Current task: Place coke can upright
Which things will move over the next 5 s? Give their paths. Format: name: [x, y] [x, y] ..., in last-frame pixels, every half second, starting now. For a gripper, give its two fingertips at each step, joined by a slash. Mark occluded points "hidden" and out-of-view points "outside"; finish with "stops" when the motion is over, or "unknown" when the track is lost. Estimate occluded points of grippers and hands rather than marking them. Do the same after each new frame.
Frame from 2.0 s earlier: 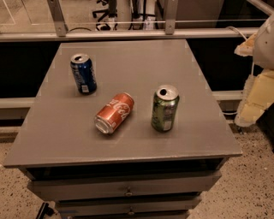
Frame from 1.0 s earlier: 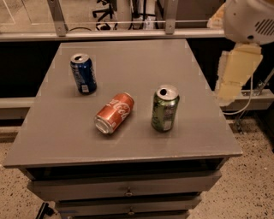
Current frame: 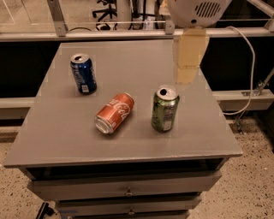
robot gripper: [183, 87]/[161, 13] [170, 88]/[144, 19] [157, 89]/[128, 24] [146, 98]/[118, 36] [137, 102]/[112, 44] [132, 101]/[109, 48] [133, 101]/[111, 51] [137, 102]/[113, 55] [141, 104]/[113, 59] [143, 105]/[112, 62] [140, 104]/[107, 63]

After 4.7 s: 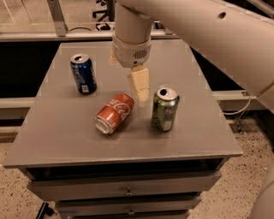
red Coca-Cola can: [114, 113] [114, 113] [114, 113] [114, 113] [114, 113] [114, 113] [114, 113] [114, 113] [114, 113] [113, 112] [110, 109]
robot gripper: [143, 105]/[111, 63] [139, 105]/[107, 64] [136, 107]/[104, 66] [136, 111]/[105, 71] [138, 110]/[105, 72] [141, 110]/[107, 74] [146, 114]/[111, 78] [148, 117]/[115, 82] [146, 118]/[118, 87] [133, 109]/[122, 96] [130, 102]/[125, 95]

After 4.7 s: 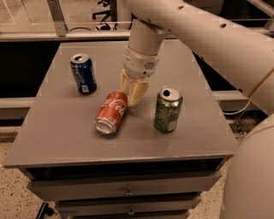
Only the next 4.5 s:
red Coca-Cola can: [111, 112] [109, 108] [107, 104] [111, 99] [116, 95] [121, 96] [126, 97] [138, 94] [142, 86] [140, 78]
robot gripper: [130, 105]/[125, 98] [130, 100]/[125, 93] [131, 94]/[126, 89] [133, 89]/[129, 84] [136, 83]/[132, 79] [137, 82]/[133, 78] [137, 81]/[134, 77] stops

